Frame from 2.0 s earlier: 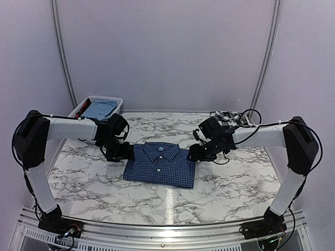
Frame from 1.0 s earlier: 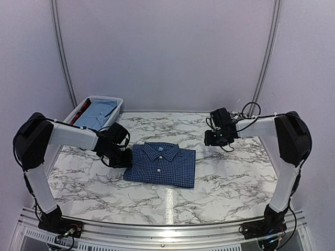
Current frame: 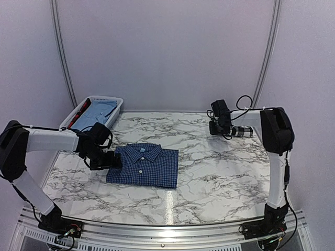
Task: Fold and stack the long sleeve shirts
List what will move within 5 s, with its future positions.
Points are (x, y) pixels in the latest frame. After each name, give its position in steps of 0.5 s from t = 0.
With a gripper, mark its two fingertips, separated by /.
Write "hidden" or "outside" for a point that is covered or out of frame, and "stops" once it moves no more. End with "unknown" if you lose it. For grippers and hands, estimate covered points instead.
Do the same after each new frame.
blue checked shirt: (143, 166) (143, 166) (143, 166) (143, 166) (143, 166) (143, 166) (143, 166) (143, 165) (143, 160) (158, 147) (192, 135)
black and white plaid shirt: (231, 124) (230, 124) (227, 128) (210, 139) (206, 141) (204, 143) stops
robot's left gripper: (104, 168)/(122, 167) (111, 159)/(130, 158) (109, 154)/(127, 154) (103, 164)/(122, 164) (99, 165)/(117, 164) (104, 166)/(119, 165) (110, 163)/(121, 162) (119, 164)/(119, 164) (120, 156)/(120, 156) (137, 135)/(137, 135) (171, 129)/(171, 129)
robot's right gripper: (214, 131)/(220, 131) (215, 132)/(217, 132) (212, 138)/(212, 138) (188, 155)/(189, 155) (178, 154)/(188, 155) (172, 164)/(180, 165) (172, 166)/(179, 167) (171, 165)/(171, 165) (164, 153)/(164, 153) (178, 141)/(178, 141) (215, 128)/(215, 128)

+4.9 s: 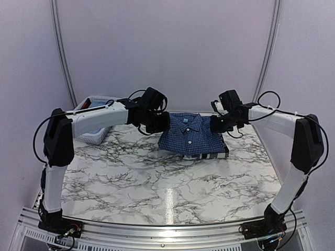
blue checked shirt: (191, 134) (203, 135) (208, 136) (212, 133) (211, 137) (208, 141) (208, 141) (213, 147) (224, 155) (232, 161) (236, 163)
black and white plaid shirt: (204, 143) (206, 143) (208, 144) (208, 143) (208, 144) (208, 144) (208, 144) (213, 149) (223, 158) (230, 163) (234, 166)
robot's left gripper: (168, 128)/(168, 128) (179, 132)/(179, 132) (184, 133)/(184, 133) (190, 130)/(190, 130) (181, 145)/(190, 142) (166, 132)/(184, 127) (140, 136)/(158, 130) (139, 135)/(157, 129) (140, 136)/(157, 130) (137, 138)/(154, 131) (135, 139)/(153, 132)
robot's right gripper: (212, 128)/(212, 128) (226, 130)/(226, 130) (228, 129)/(228, 129) (232, 123)/(232, 123) (230, 131)/(240, 130) (209, 122)/(225, 121) (197, 130)/(214, 126) (200, 139)/(216, 137) (218, 148)/(235, 150) (234, 152)/(252, 155) (206, 141)/(224, 145)

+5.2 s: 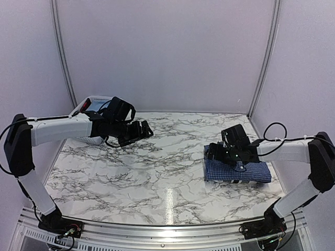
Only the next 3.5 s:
blue checked shirt: (236, 163) (240, 164) (243, 164) stops
black and white plaid shirt: (234, 166) (238, 167) (241, 167) stops
robot's left gripper: (135, 141)/(153, 134) (135, 141)/(152, 134) (135, 141)/(152, 135) (134, 140)/(152, 133) (120, 123)/(139, 119) (101, 121)/(121, 118) (87, 132)/(106, 132) (84, 130)/(103, 129)
robot's right gripper: (206, 153)/(223, 158) (220, 156)/(236, 162) (228, 157)/(244, 164) (229, 153)/(246, 160) (211, 132)/(230, 134) (221, 113)/(241, 114) (242, 119)/(262, 120) (239, 121)/(259, 121)

